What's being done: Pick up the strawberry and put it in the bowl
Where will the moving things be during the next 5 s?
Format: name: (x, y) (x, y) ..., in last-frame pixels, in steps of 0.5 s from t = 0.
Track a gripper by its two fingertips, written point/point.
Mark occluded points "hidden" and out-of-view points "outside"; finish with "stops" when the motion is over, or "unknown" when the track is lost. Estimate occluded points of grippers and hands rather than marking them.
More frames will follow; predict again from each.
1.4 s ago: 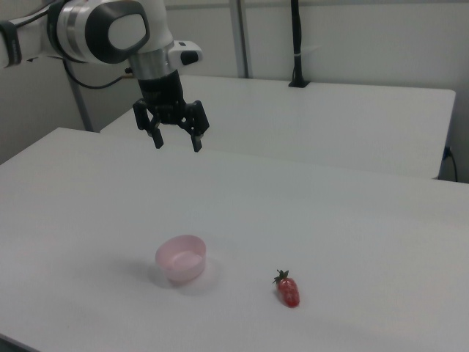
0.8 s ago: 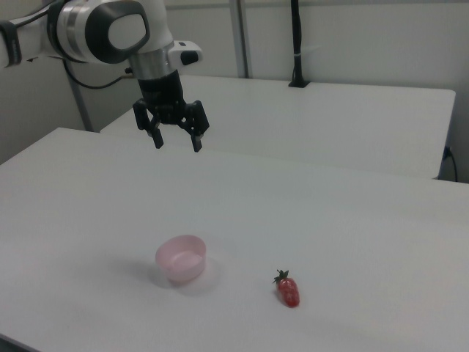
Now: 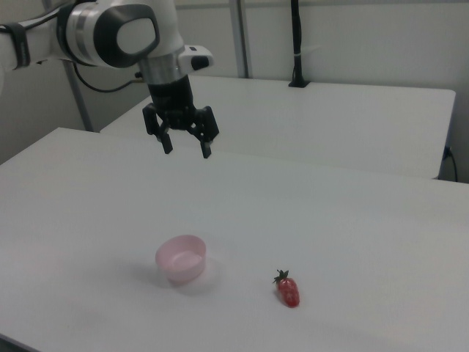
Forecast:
gripper: (204, 155)/(169, 151) (259, 191)/(221, 189) (294, 240)/(252, 247) (296, 258)/(259, 266) (292, 281)/(258, 290) (290, 282)/(264, 289) (288, 278)/(269, 284) (285, 280)/(272, 284) (283, 281)/(274, 284) (302, 271)/(263, 283) (301, 290)/(270, 299)

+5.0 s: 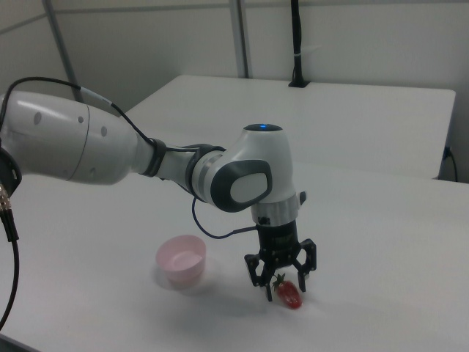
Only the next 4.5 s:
red strawberry: (288, 293) (286, 293) (285, 294) (275, 285) (243, 245) (211, 206) (195, 209) (187, 234) (179, 259) (177, 263)
gripper: (301, 289)/(270, 298) (297, 293)/(272, 300) (294, 294)/(273, 300) (292, 293)/(275, 299) (295, 237)/(277, 243) (225, 194)/(209, 196) (184, 221)/(168, 222) (190, 241)/(170, 241) (201, 203)/(164, 204) (171, 157)/(135, 158)

